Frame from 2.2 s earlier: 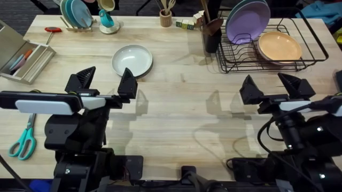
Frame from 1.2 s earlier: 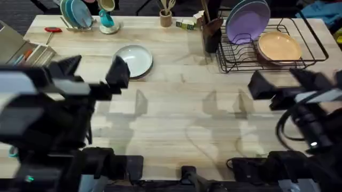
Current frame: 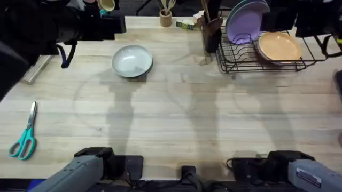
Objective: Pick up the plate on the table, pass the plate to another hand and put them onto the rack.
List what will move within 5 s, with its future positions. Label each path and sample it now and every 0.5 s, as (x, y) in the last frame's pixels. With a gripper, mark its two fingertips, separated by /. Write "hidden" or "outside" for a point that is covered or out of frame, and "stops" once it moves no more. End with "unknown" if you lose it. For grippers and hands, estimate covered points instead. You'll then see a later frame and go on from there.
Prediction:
light gray plate: (132, 61) (132, 61) (132, 61) (130, 61) (127, 59) (126, 51) (126, 42) (130, 30) (140, 15) (150, 19) (162, 26)
robot's left gripper: (81, 24)/(114, 24) (80, 47)/(106, 42) (96, 63)/(118, 59) (101, 67)/(119, 63) (110, 62)/(110, 62) (105, 52)/(105, 52) (100, 34)/(101, 34) (110, 8)/(110, 7) outside outside (139, 4)/(139, 4)
robot's right gripper: (267, 18)/(304, 14) (268, 18)/(304, 14) (268, 18)/(304, 14) (268, 18)/(304, 14) (268, 18)/(304, 14) (268, 18)/(304, 14) (268, 17)/(304, 14) (260, 18)/(295, 13) (235, 20)/(261, 16) (230, 19)/(254, 18) (213, 29)/(236, 26)

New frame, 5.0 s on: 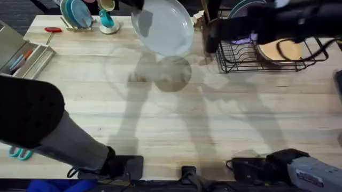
light gray plate: (162, 26) (173, 37) (176, 38) (177, 39) (176, 40) (176, 45) (182, 48) (191, 47) (201, 46) (223, 43) (269, 27)
robot's left gripper: (139, 4)/(139, 4) (151, 14)/(151, 14) (156, 16)/(156, 16) (156, 16)/(156, 16) (156, 16)/(156, 16) (149, 17)/(160, 17) (139, 18)/(171, 17) (114, 8)/(150, 6) (89, 1)/(130, 2) (88, 21)/(126, 25) (93, 24)/(128, 29)
robot's right gripper: (213, 29)/(236, 26) (201, 34)/(223, 30) (202, 31)/(224, 39) (194, 39)/(211, 48) (202, 42)/(202, 43) (202, 42)/(202, 42) (203, 43)/(203, 43) (209, 37)/(209, 37) (226, 28)/(226, 28) (245, 25)/(245, 25) (309, 11)/(309, 11)

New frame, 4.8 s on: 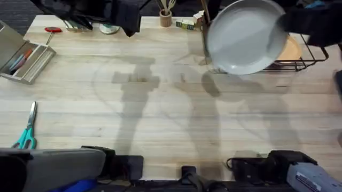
light gray plate: (247, 37) (300, 13) (303, 1) (283, 6) (266, 10) (259, 14) (256, 18) (251, 25) (251, 26) stops
robot's right gripper: (282, 16)/(282, 16) outside outside outside outside outside outside (257, 8)/(257, 8) (252, 19)/(256, 8) (252, 24)/outside (264, 14)/outside

